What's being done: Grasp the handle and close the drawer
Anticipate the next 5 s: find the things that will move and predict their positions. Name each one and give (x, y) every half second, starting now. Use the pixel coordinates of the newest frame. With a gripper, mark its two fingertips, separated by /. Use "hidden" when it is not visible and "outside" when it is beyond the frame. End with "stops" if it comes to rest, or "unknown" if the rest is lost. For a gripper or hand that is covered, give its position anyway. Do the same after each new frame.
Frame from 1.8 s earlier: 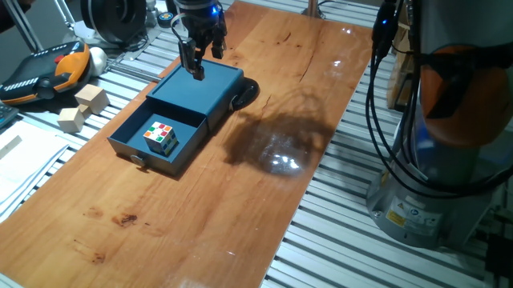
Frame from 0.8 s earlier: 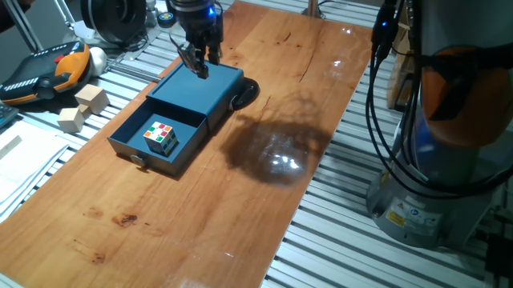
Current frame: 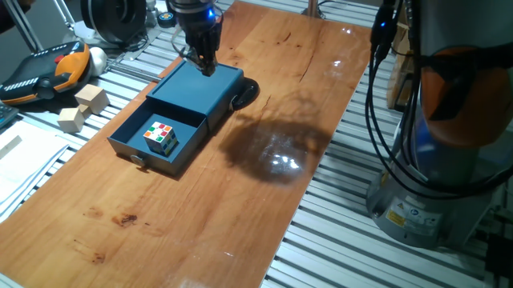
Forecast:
gripper: (209, 73)/(209, 73) (202, 85)/(202, 85) (196, 96)/(197, 96) (193, 101)/(193, 101) (187, 104)/(187, 104) (185, 107)/(185, 107) (184, 109)/(184, 108) (184, 108)/(184, 108) (184, 109)/(184, 109) (171, 114)/(171, 114) (153, 129)/(153, 129)

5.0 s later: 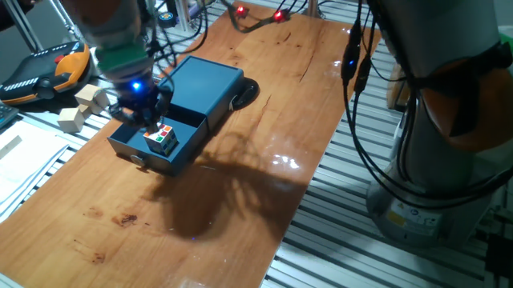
gripper: (153, 129)/(153, 129) (146, 138)/(146, 138) (142, 141)/(142, 141) (142, 141)/(143, 141) (142, 141)/(143, 141) (134, 145)/(134, 145) (131, 148)/(131, 148) (127, 151)/(127, 151) (123, 156)/(123, 156) (122, 158)/(123, 158) (117, 158)/(131, 160)

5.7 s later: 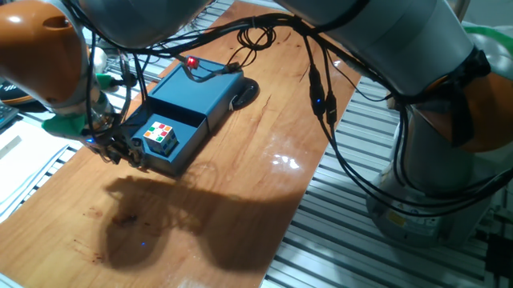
gripper: (118, 159)/(135, 162) (121, 160)/(138, 163) (123, 160)/(141, 164) (126, 159)/(144, 165) (127, 159)/(147, 165) (129, 160)/(148, 166) (130, 161)/(148, 167) stops

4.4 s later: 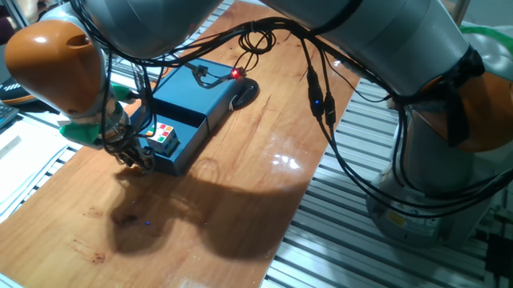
blue drawer: (159, 137) (159, 137) (160, 137) (160, 137) (161, 136) (162, 134) (163, 132) (165, 130) stops
Rubik's cube: (161, 139) (161, 139) (162, 139) (163, 139) (164, 138) (165, 137) (166, 135) (166, 133) stops
gripper: (132, 161)/(146, 166) (132, 162)/(146, 166) (132, 161)/(146, 166) (132, 161)/(146, 165) (133, 160)/(146, 164) (135, 159)/(148, 163) (136, 156)/(149, 161) (137, 155)/(151, 159) (139, 153)/(153, 157) stops

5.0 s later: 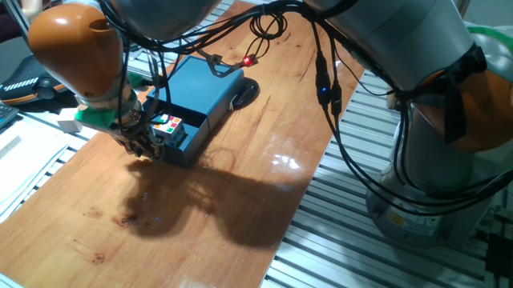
blue drawer: (168, 128) (169, 127) (170, 126) (171, 125) (172, 123) (173, 122) (175, 121) stops
Rubik's cube: (169, 130) (170, 130) (171, 129) (172, 128) (174, 127) (175, 125) (176, 124) stops
gripper: (141, 152)/(154, 156) (143, 151)/(156, 155) (144, 150)/(158, 154) (146, 149)/(159, 153) (147, 148)/(160, 152) (148, 146)/(162, 150) (149, 145)/(162, 149) stops

